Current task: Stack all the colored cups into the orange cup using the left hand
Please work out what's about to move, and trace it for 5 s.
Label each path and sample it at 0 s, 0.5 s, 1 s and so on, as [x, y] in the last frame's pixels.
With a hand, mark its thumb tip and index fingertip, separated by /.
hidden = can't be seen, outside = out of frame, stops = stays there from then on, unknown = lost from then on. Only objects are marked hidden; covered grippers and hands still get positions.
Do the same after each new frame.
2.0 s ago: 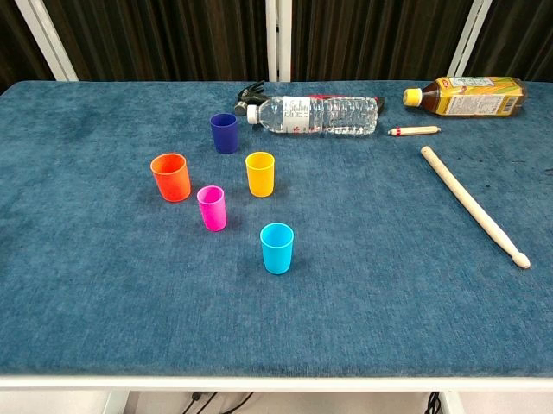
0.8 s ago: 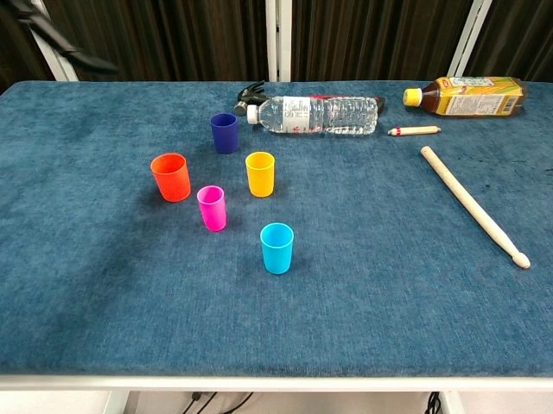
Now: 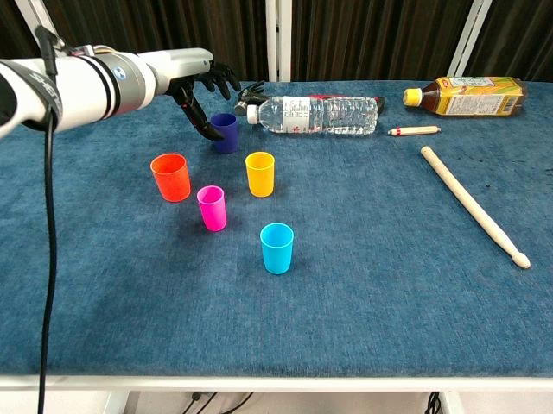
dark blue cup: [225, 134] [225, 134] [223, 134] [228, 131] [217, 101] [170, 135] [164, 148] [170, 171] [171, 177] stops
white and black robot hand: [222, 138]/[239, 89] [220, 135]/[237, 104] [219, 138]/[232, 114] [227, 134]/[235, 110] [214, 105]/[228, 77] [164, 141]/[183, 112] [159, 154]/[176, 127] [158, 159]/[189, 117] [195, 148]/[232, 79] [246, 180]/[280, 122] [252, 183]/[277, 145]

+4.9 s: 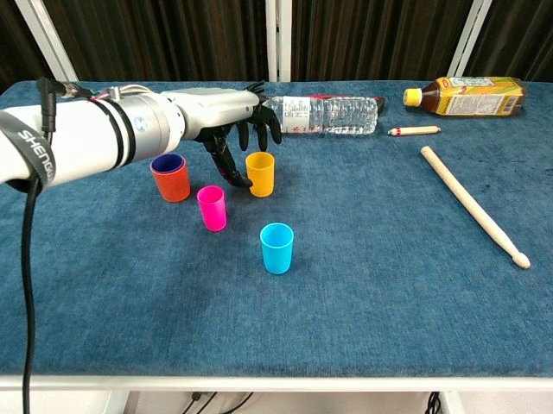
yellow cup: [260, 174] [259, 174] [248, 144] [209, 135] [168, 142] [163, 156] [170, 174] [170, 174] hidden hidden [170, 174]
white and black robot hand: [251, 184]/[278, 141] [257, 182]/[270, 157] [246, 151]/[260, 122] [207, 141]/[221, 113] [166, 149]/[180, 122] [158, 158]/[181, 126] [167, 154]/[204, 93] [203, 210]/[254, 148] [240, 240]/[294, 183] [266, 256]/[313, 210] [267, 265]/[303, 232]

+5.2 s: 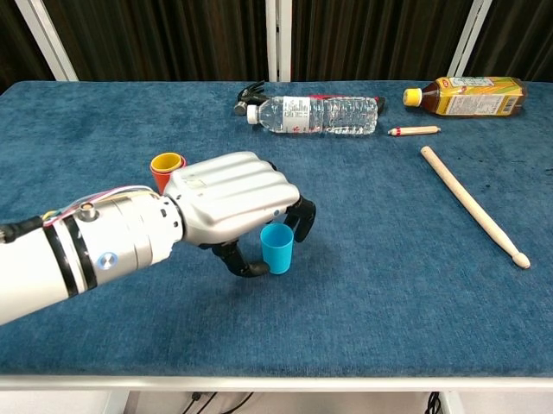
light blue cup: [276, 248] [276, 248] [276, 248] [241, 160] [154, 135] [161, 143] [163, 153] [170, 173] [170, 173] [170, 173] hidden
white and black robot hand: [268, 268]/[299, 241] [276, 268]/[303, 244] [281, 266]/[295, 247] [245, 180]/[259, 158] [162, 149]/[172, 132] [169, 155]/[178, 138] [169, 159]/[184, 137] [166, 160]/[207, 113] [167, 182]/[215, 122] [179, 208]/[229, 147] [191, 222]/[235, 172]

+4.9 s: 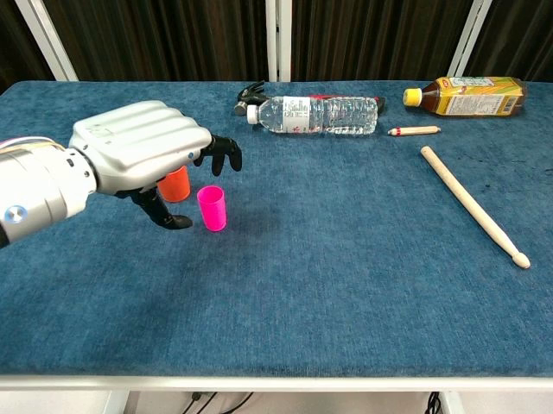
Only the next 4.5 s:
pink cup: [212, 208] [212, 208] [212, 208] [213, 208] [218, 200] [176, 148] [157, 145] [159, 144] [160, 150] [168, 168]
white and black robot hand: [191, 223]/[237, 169] [194, 222]/[227, 185] [202, 224]/[231, 193] [213, 218]/[228, 199] [219, 212]/[232, 191] [177, 160]/[189, 138] [162, 155]/[172, 136] [165, 153]/[175, 134] [155, 153]/[172, 120] [109, 140]/[144, 45]

